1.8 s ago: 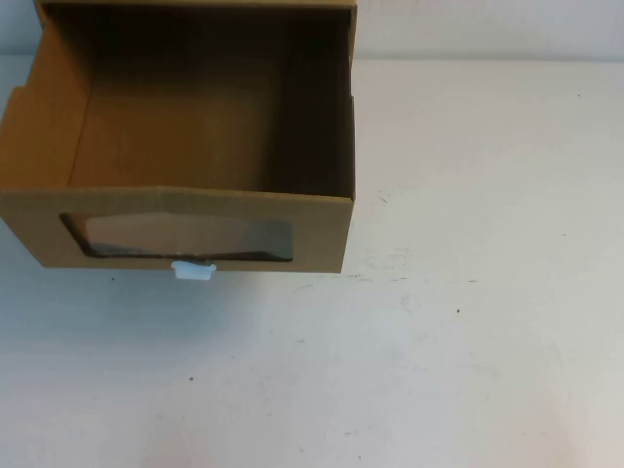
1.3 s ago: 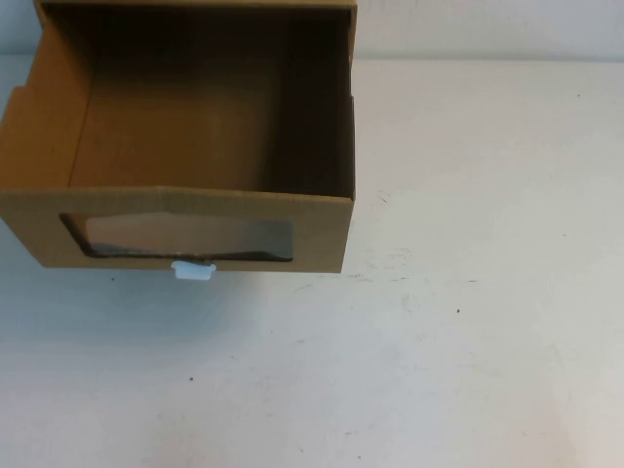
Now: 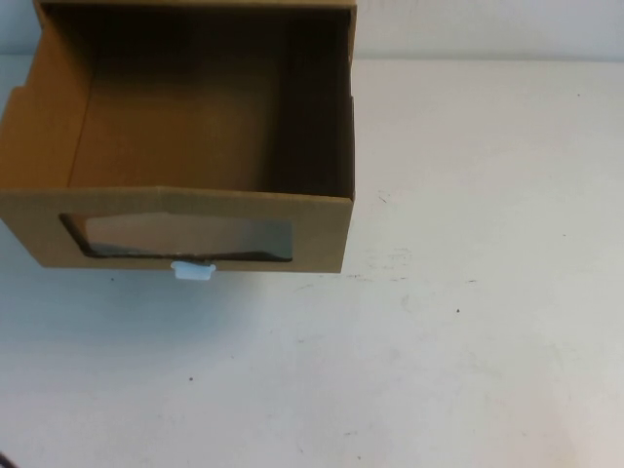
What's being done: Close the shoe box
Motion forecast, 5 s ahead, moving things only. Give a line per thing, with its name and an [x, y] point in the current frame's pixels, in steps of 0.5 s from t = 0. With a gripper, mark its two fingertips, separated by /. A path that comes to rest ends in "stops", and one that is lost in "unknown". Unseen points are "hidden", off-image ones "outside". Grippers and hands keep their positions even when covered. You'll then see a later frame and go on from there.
brown cardboard shoe box drawer: [182, 138] [182, 138] [182, 138] [182, 138] [182, 138] [182, 138] [182, 138] [182, 138] [188, 135] [191, 111] [197, 97]
right gripper: outside outside outside outside outside [576, 322]/[579, 313] [427, 328]/[428, 318] [197, 316]/[197, 305] [121, 268]/[118, 258] [154, 176]/[152, 167] [164, 125]/[162, 117]

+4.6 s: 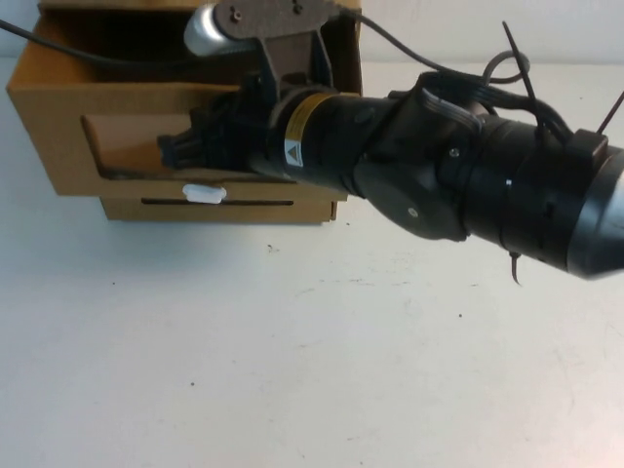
brown cardboard shoe box drawer: [192, 105] [199, 95] [205, 84] [207, 77] [205, 70] [205, 64] stops
right gripper: [165, 156]/[163, 147] [164, 118]/[162, 109] [162, 80]/[161, 71] [162, 62]/[161, 53] [154, 61]/[153, 52] [143, 67]/[142, 57] [337, 147]/[337, 134] [569, 301]/[579, 290] [572, 352]/[581, 343] [546, 364]/[555, 355] [526, 373]/[534, 365]

